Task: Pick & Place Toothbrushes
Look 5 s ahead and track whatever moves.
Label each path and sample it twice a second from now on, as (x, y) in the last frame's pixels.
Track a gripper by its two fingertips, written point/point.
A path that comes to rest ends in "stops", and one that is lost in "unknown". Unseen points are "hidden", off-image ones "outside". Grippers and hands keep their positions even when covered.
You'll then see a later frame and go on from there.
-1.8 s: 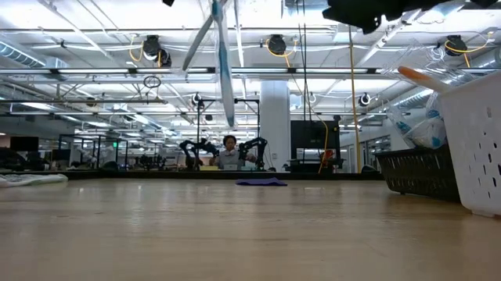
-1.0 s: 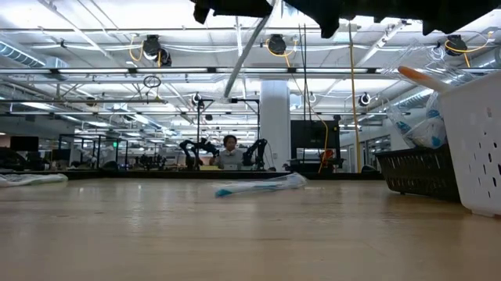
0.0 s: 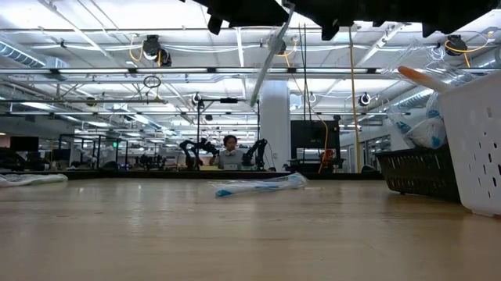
pale green toothbrush in clear wrapper: (276, 45) (348, 25) hidden hidden hidden hidden hidden hidden hidden hidden hidden
robot's left gripper: (284, 21)/(287, 18) (278, 20)/(285, 14) (276, 26)/(282, 20) (275, 29)/(282, 24) (275, 30)/(282, 24) (275, 32)/(281, 27) (274, 35)/(281, 30) (261, 64)/(269, 59) (258, 102)/(266, 96) (254, 145)/(264, 142) (251, 180)/(262, 177)
robot's right gripper: outside/(284, 0) outside outside outside outside outside outside outside (387, 11)/(379, 21) (353, 43)/(350, 48) (339, 55)/(337, 60)

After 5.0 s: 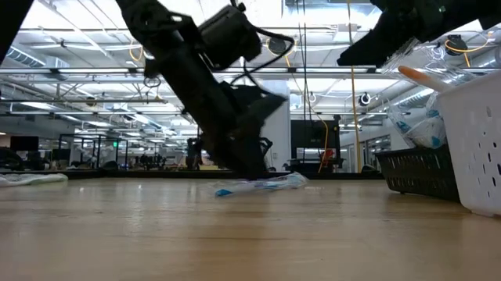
blue toothbrush in clear wrapper: (261, 185) (258, 185) (249, 184) (253, 136) (285, 76) (297, 46) (303, 41) (307, 38) (315, 41) (332, 45) (386, 56)
robot's left gripper: (251, 180)/(262, 177) (256, 190)/(267, 186) (248, 193)/(253, 192) (256, 140)/(256, 140) (288, 75)/(288, 75) (300, 43)/(300, 43) (304, 28)/(304, 28) (308, 32)/(308, 32) (308, 35)/(308, 35) (298, 44)/(307, 36) (296, 51)/(306, 44)
robot's right gripper: (339, 55)/(337, 60) (337, 63)/(335, 67) (338, 63)/(335, 67) (338, 65)/(336, 69) (338, 63)/(335, 68) (329, 41)/(328, 47) (321, 20)/(320, 29) (311, 22)/(309, 29) (311, 25)/(311, 26) (328, 36)/(328, 37) (378, 38)/(378, 38)

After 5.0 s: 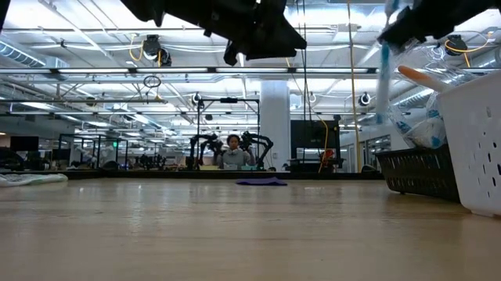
blue toothbrush in clear wrapper: (386, 56) (421, 76) (419, 87) (418, 94) (419, 98) (420, 101) (420, 103) stops
robot's left gripper: (296, 51)/(306, 44) (293, 60)/(303, 53) (293, 59)/(303, 53) (294, 60)/(303, 53) (294, 60)/(303, 53) (294, 60)/(303, 53) (294, 60)/(303, 53) (280, 83)/(289, 78) (151, 117)/(157, 118) (77, 129)/(85, 132) (56, 148)/(65, 150)
robot's right gripper: (378, 38)/(378, 38) (413, 61)/(412, 61) (411, 77)/(410, 77) (416, 85)/(404, 87) (425, 82)/(409, 86) (433, 52)/(414, 60) (426, 20)/(407, 31) (425, 26)/(406, 36) (423, 37)/(405, 46) (425, 47)/(408, 56) (424, 46)/(407, 54)

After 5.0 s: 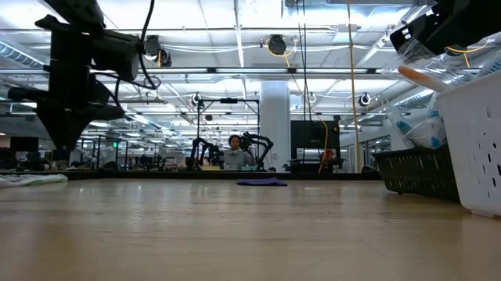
green and white toothbrush in clear wrapper: (30, 180) (30, 180) (30, 180) (30, 180) (34, 181) (54, 175) (107, 150) (183, 107) (259, 64) (316, 38) (343, 40)
robot's left gripper: (56, 148)/(65, 150) (56, 152)/(64, 154) (52, 157)/(61, 158) (35, 173)/(44, 176) (45, 184)/(53, 186) (60, 181)/(60, 181) (126, 150)/(127, 150) (226, 73)/(226, 73) (268, 15)/(269, 14) (332, 0)/outside (356, 16)/(356, 16)
robot's right gripper: (424, 46)/(407, 54) (425, 47)/(407, 55) (424, 47)/(407, 55) (425, 51)/(407, 59) (424, 59)/(407, 66) (421, 54)/(405, 61) (420, 54)/(405, 62) (392, 38)/(381, 47) (363, 12)/(357, 22) (358, 3)/(353, 14) (357, 1)/(352, 12)

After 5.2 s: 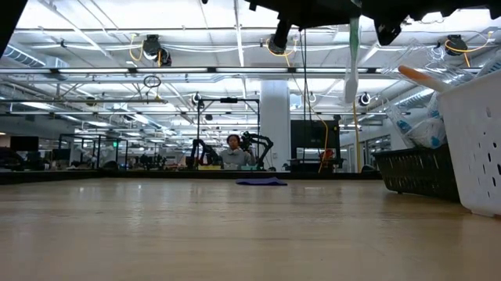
green and white toothbrush in clear wrapper: (354, 41) (355, 45) (441, 24) hidden hidden hidden hidden hidden hidden hidden hidden
robot's left gripper: (357, 11)/(358, 11) (355, 18)/(357, 15) (343, 21)/(353, 6) (338, 23)/(349, 8) (337, 25)/(348, 10) (337, 26)/(347, 11) (336, 28)/(347, 12) (336, 28)/(347, 12) (335, 29)/(346, 14) (316, 52)/(324, 42) (254, 62)/(260, 54)
robot's right gripper: outside/(351, 6) (348, 6)/(347, 7) outside outside outside outside outside outside outside outside (414, 11)/(407, 16)

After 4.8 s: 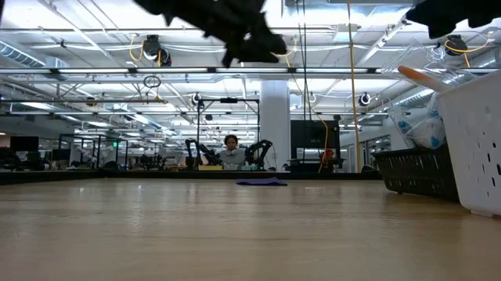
robot's left gripper: (285, 56)/(293, 48) (210, 64)/(214, 55) (165, 82)/(168, 74) (148, 103)/(152, 96) (147, 106)/(151, 98) stops
robot's right gripper: (420, 6)/(412, 12) (399, 31)/(396, 34) (394, 54)/(392, 56) (394, 81)/(392, 83) (393, 82)/(391, 84) (392, 71)/(390, 73) (391, 83)/(389, 85) (396, 78)/(394, 80) stops

